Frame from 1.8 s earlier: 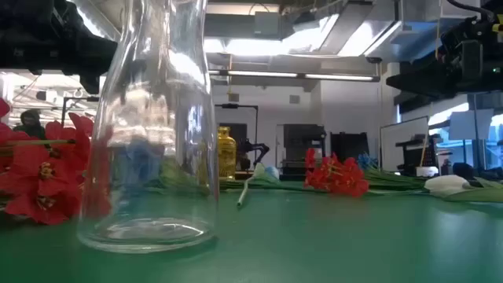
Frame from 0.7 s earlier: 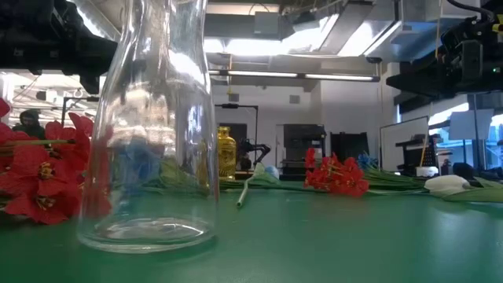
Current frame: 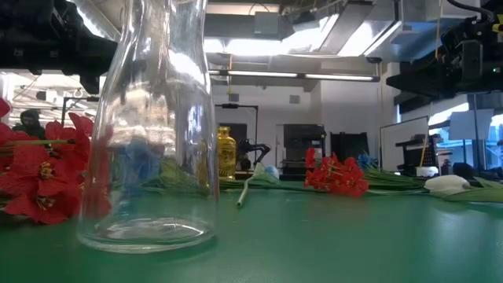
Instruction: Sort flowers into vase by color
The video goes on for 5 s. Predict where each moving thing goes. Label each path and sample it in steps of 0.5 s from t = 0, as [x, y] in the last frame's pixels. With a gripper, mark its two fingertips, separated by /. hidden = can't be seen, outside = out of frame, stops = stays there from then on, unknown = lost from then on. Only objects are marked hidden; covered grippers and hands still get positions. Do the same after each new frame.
robot's left gripper: [137, 57]/[136, 54] [137, 57]/[136, 54] [137, 57]/[136, 54] [137, 55]/[136, 53] [137, 52]/[136, 49] [136, 35]/[135, 32] [141, 74]/[141, 71] [157, 82]/[159, 81] [166, 119]/[168, 119] [143, 146]/[154, 145] [118, 169]/[129, 171]

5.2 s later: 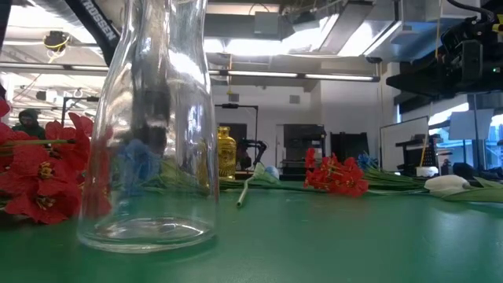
red tulip: [161, 182] [167, 156] [172, 131] [178, 106] [213, 63] [232, 39] [225, 43] [220, 46] [224, 53] stops
robot's left gripper: [116, 174]/[127, 177] [119, 175]/[127, 177] [127, 175]/[128, 175] [187, 119]/[187, 119] [240, 54]/[240, 54] [238, 49]/[238, 49] [232, 55]/[232, 55] [227, 58]/[228, 58] [228, 62]/[228, 62] stops

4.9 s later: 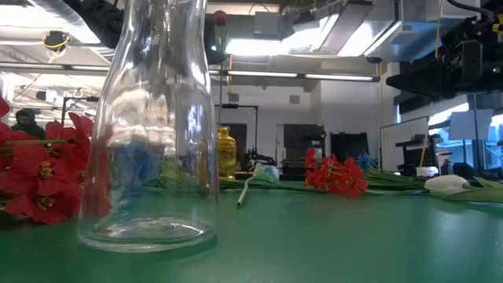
red tulip: [221, 55] [224, 58] [231, 83] [228, 95] [231, 96] stops
robot's left gripper: [226, 63]/[226, 63] [227, 62]/[227, 62] [236, 88]/[236, 87] [225, 99]/[233, 96] [187, 84]/[199, 79] [85, 124]/[100, 122] [32, 168]/[50, 171] [31, 188]/[51, 190] [53, 187]/[54, 188] [156, 108]/[156, 107] [220, 48]/[220, 48]

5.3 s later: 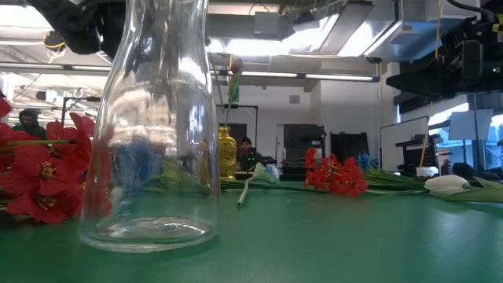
red tulip: [207, 49] [198, 52] [210, 61] [220, 78] [224, 99] [223, 100] stops
robot's left gripper: [211, 46]/[211, 46] [205, 50]/[205, 50] [220, 58]/[220, 58] [226, 89]/[226, 89] [226, 105]/[234, 102] [197, 80]/[207, 74] [179, 65]/[184, 46] [199, 41]/[204, 23] [218, 71]/[222, 56] [205, 77]/[208, 62] [205, 70]/[205, 54]
robot's right gripper: [389, 84]/[389, 84] [389, 84]/[389, 84] [389, 84]/[389, 84] [389, 84]/[389, 84] [389, 84]/[389, 84] [389, 84]/[389, 84] [389, 84]/[389, 84] [389, 84]/[389, 84] [389, 62]/[389, 63] [380, 80]/[381, 80] [397, 133]/[398, 133]

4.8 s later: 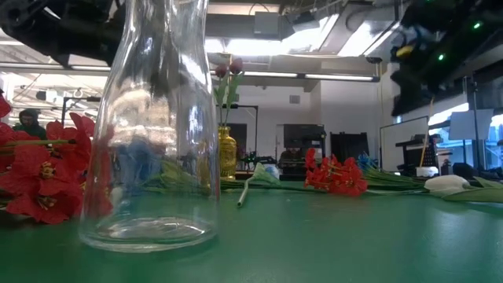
blue flower bunch: [383, 172] [383, 172] [383, 172] [363, 138] [344, 104] [327, 30] [313, 13] [300, 13] [298, 13] [286, 10] [259, 4]
robot's left gripper: [205, 73]/[207, 58] [204, 67]/[204, 49] [182, 103]/[183, 88] [184, 93]/[185, 75] [201, 60]/[202, 39] [227, 8]/outside [266, 1]/outside [281, 1]/outside [281, 2]/outside outside outside
robot's right gripper: [394, 117]/[395, 116] [395, 154]/[398, 155] [387, 180]/[400, 180] [389, 181]/[389, 181] [345, 117]/[345, 117] [318, 16]/[318, 16] outside outside outside outside/[285, 5] outside

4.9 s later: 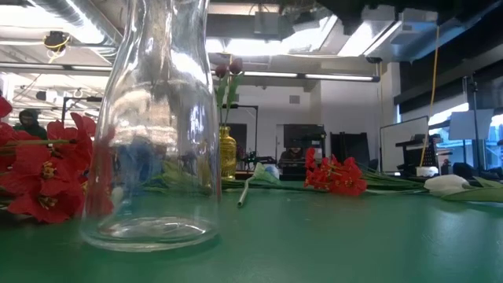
blue flower bunch: [259, 4] hidden hidden hidden [144, 75] stops
red flower bunch: [354, 176] [354, 176] [354, 176] [354, 176] [354, 176] [354, 176] [354, 176] [354, 176] [354, 176] [352, 177] [338, 145]
robot's left gripper: outside outside outside outside outside [156, 2]/outside [168, 81]/[172, 67] [184, 80]/[185, 62] [189, 22]/outside [184, 3]/outside [185, 5]/outside
robot's right gripper: outside [327, 1]/[323, 32] [326, 11]/[325, 39] [326, 13]/[325, 41] [326, 14]/[325, 42] [326, 21]/[326, 49] [314, 86]/[318, 104] [379, 140]/[377, 145] [398, 175]/[392, 171] [394, 191]/[392, 189] [368, 157]/[368, 157]

